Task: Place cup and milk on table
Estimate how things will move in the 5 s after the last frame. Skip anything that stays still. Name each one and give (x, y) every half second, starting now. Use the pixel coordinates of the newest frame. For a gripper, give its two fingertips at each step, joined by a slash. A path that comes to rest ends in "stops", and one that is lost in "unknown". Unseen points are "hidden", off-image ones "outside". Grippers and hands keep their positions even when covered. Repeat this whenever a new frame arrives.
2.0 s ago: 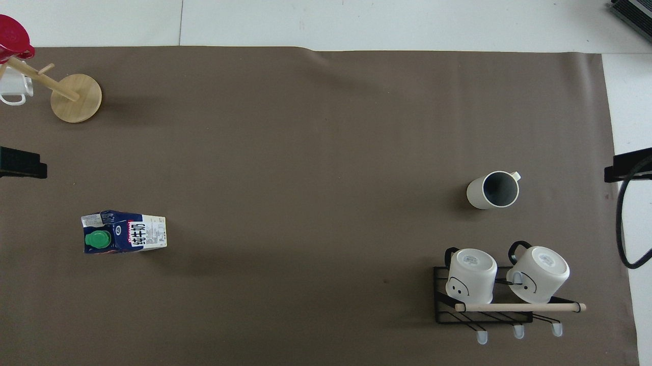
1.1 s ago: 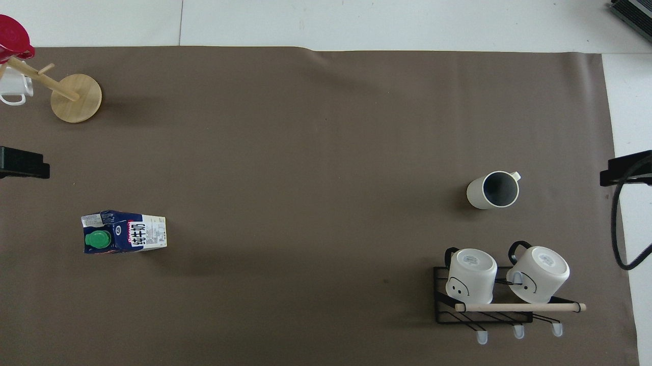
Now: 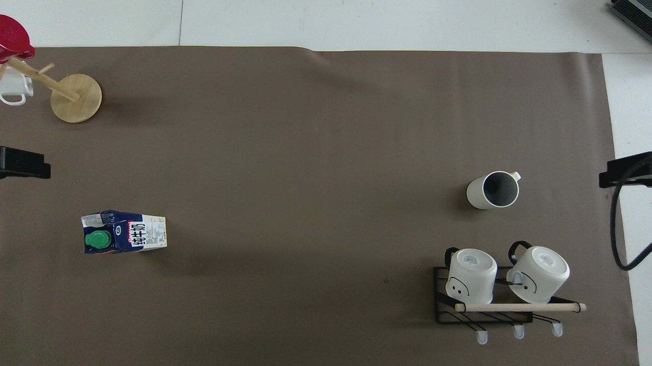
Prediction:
robot's left gripper: (42, 170)/outside (40, 170)/outside (40, 170)/outside (40, 170)/outside (34, 170)/outside (35, 170)/outside (39, 170)/outside (44, 170)/outside (52, 173)/outside stops
robot's right gripper: outside/(605, 180) outside/(604, 181) outside/(601, 182) outside/(598, 181) outside/(594, 183) (606, 169)/(550, 168) (544, 164)/(499, 165) (517, 173)/(477, 174) (506, 186)/(468, 186) (501, 188)/(465, 188) (481, 191)/(473, 191)

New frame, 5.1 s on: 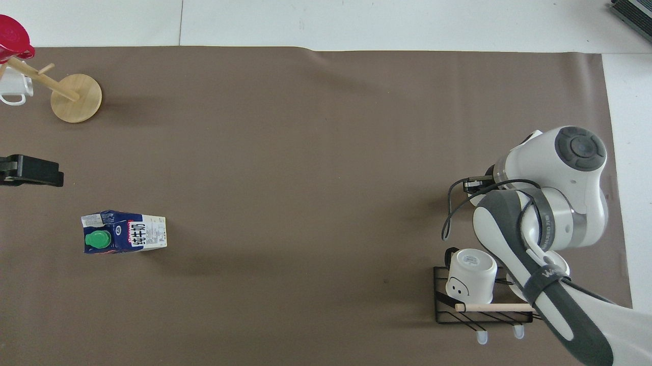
white cup with dark interior: (493, 190) (493, 184) (475, 175) (443, 176) (412, 183) hidden hidden hidden hidden hidden hidden
robot's left gripper: (56, 178)/outside (61, 180)/outside (60, 181)/outside (60, 181)/outside (62, 189)/(1, 191) (63, 201)/(3, 201) (65, 202)/(5, 202) (75, 212)/(18, 209) (82, 216)/(27, 214) stops
robot's right gripper: (479, 191)/(475, 191) (478, 183)/(476, 183) (462, 171)/(460, 171) (427, 172)/(425, 172) (389, 183)/(387, 183) (347, 201)/(345, 200) (328, 206)/(326, 206) (328, 210)/(327, 209) (325, 213)/(323, 213) (321, 217)/(319, 217) (333, 218)/(307, 217)

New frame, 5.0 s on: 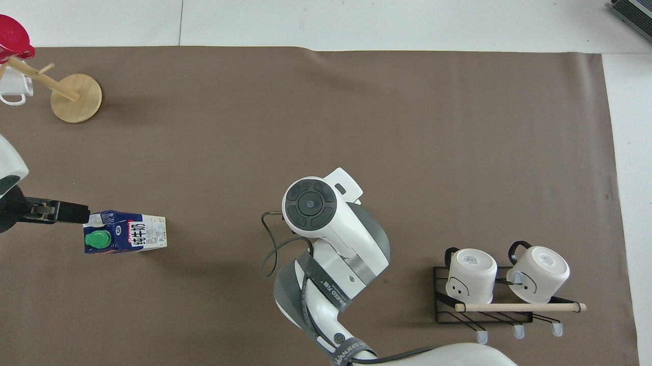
robot's left gripper: (82, 215)/(28, 213) (86, 217)/(33, 215) (92, 222)/(39, 220) (95, 224)/(43, 221) (96, 224)/(44, 221) (108, 230)/(58, 227) (115, 235)/(66, 231) (121, 232)/(74, 228) (126, 230)/(80, 226) (124, 230)/(89, 227) (118, 227)/(98, 225)
robot's right gripper: (333, 218)/(307, 217) (354, 198)/(313, 193) (410, 177)/(365, 168) (507, 160)/(458, 152) (582, 168)/(528, 160) (635, 179)/(580, 171) outside/(612, 175) outside/(602, 180) outside/(598, 186) outside/(601, 191) outside/(601, 191)

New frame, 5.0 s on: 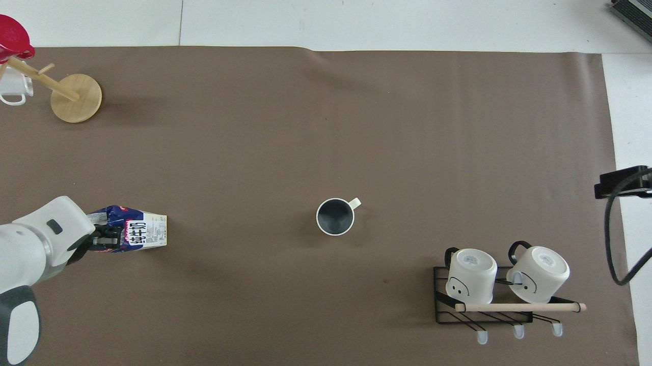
blue milk carton with green cap: (124, 229) (163, 213) (224, 206) (259, 207) hidden hidden hidden (278, 203) stops
robot's left gripper: (118, 227)/(98, 225) (159, 208)/(139, 209) (221, 197)/(201, 199) (274, 203)/(254, 205) (279, 201)/(260, 203) (285, 200)/(259, 203) (293, 198)/(249, 204) (273, 205)/(221, 212) (151, 200)/(89, 199) (78, 192)/(12, 192) (77, 197)/(12, 197)

